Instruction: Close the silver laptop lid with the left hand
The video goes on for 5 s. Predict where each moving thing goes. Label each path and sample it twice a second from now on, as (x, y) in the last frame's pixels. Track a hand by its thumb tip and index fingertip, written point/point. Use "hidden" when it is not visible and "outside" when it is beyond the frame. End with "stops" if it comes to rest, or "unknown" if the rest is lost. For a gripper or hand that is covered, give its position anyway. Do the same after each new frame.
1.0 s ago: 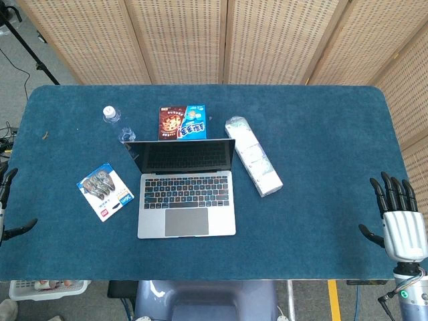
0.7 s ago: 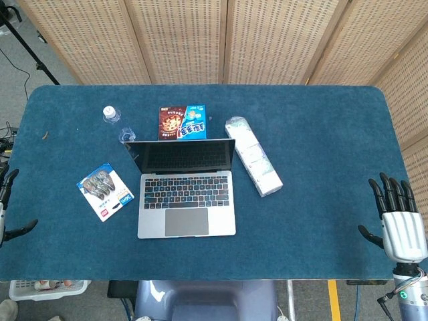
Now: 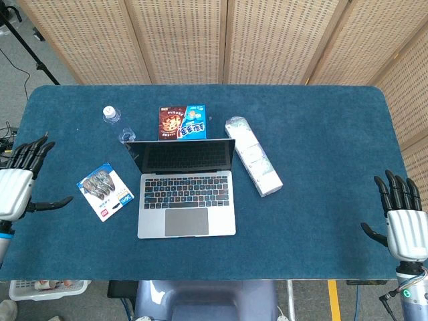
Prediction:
silver laptop: (185, 188) (185, 188) (185, 188) (185, 189) (185, 193) (186, 201) stops
left robot hand: (72, 198)/(54, 142) (129, 165)/(125, 117) (171, 148)/(170, 116) (184, 154)/(182, 135) (192, 163)/(186, 148) (193, 178)/(184, 169) (194, 200)/(185, 192) (194, 213)/(186, 205) (194, 216)/(186, 209) (194, 214)/(185, 208) (168, 204)/(160, 181)
right robot hand: (362, 224)/(376, 177) (366, 222)/(381, 176) (372, 219)/(387, 173) stops

